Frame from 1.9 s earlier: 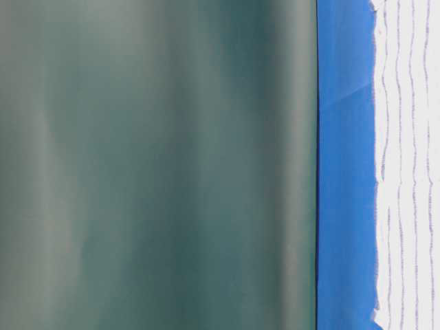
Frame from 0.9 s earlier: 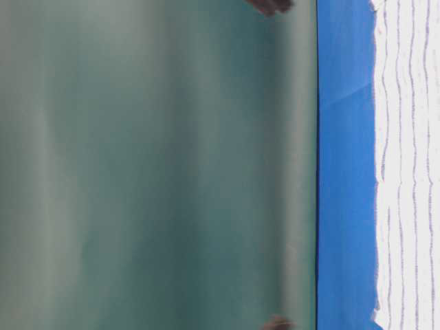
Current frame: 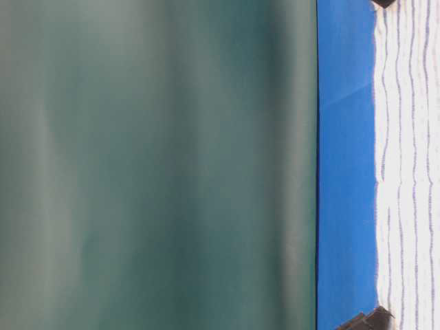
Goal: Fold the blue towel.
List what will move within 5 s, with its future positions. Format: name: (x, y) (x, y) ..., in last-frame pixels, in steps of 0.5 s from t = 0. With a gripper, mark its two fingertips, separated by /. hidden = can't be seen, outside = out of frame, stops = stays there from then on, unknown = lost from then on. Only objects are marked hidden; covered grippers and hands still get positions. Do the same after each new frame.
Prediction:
white towel with blue stripes: (409, 165) (406, 165) (403, 164) (382, 165) (379, 160) (425, 161) (434, 162) stops
left gripper: (392, 314)/(370, 317) (388, 310)/(385, 308) (390, 313)/(387, 310) (340, 316)/(337, 313) outside outside outside outside (359, 329)/(353, 324) (409, 329)/(404, 328) outside
right gripper: (387, 7)/(382, 6) (382, 10)/(378, 10) (371, 12)/(368, 12) (324, 8)/(321, 9) outside outside outside outside outside outside outside

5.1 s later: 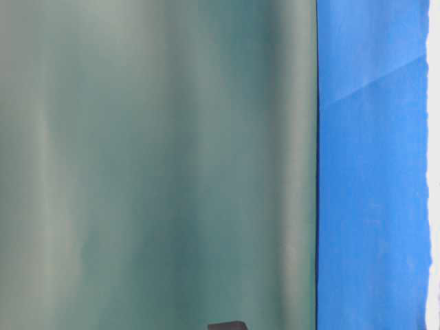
white towel with blue stripes: (434, 165) (418, 162) (370, 155) (364, 145) (342, 82) (359, 53) (383, 76) (386, 125) (385, 154) (390, 163) (394, 164)
left gripper: outside outside outside (334, 272)/(327, 265) (315, 89)/(309, 84) (319, 17)/(312, 16) (390, 31)/(387, 28) (439, 112)/(439, 107) (439, 170)/(439, 149) (413, 202)/(411, 173) (366, 242)/(359, 218)
right gripper: outside outside outside outside (218, 55)/(213, 58) (248, 75)/(244, 78) (274, 113)/(271, 116) (289, 153)/(285, 156) (302, 172)/(297, 175) (296, 160)/(290, 164) (275, 134)/(269, 138)

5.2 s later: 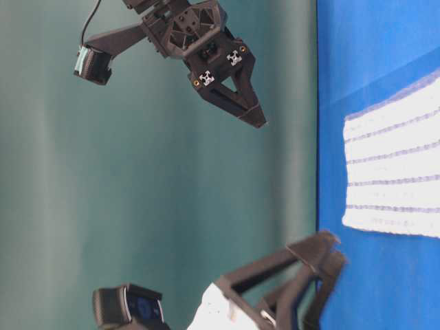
white towel with blue stripes: (395, 165) (395, 165) (395, 165) (394, 163) (392, 159) (387, 158) (374, 156) (365, 150) (371, 144) (392, 130) (420, 117)
left gripper: (345, 259)/(337, 238) (321, 233)/(323, 215) (349, 213)/(347, 203) (362, 203)/(359, 199) (358, 205)/(356, 201) (346, 200)/(344, 196) (318, 194)/(315, 190) (312, 185)/(307, 181) (341, 189)/(335, 183) (394, 203)/(388, 195) (439, 206)/(436, 198)
right gripper: (266, 123)/(260, 127) (292, 126)/(285, 130) (337, 135)/(331, 139) (361, 137)/(356, 141) (358, 134)/(354, 137) (345, 132)/(341, 136) (314, 126)/(309, 130) (296, 110)/(290, 115) (325, 85)/(317, 90) (376, 55)/(367, 62) (415, 44)/(401, 55)

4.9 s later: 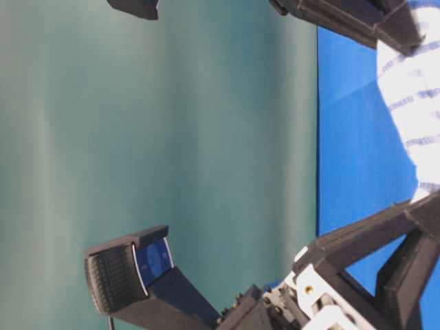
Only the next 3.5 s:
white towel with blue stripes: (419, 113) (423, 130) (425, 138) stops
left gripper: (439, 199)/(439, 192) (439, 236)/(420, 221) outside outside outside outside outside outside
right gripper: (420, 47)/(410, 55) (395, 32)/(366, 56) outside outside outside outside outside outside

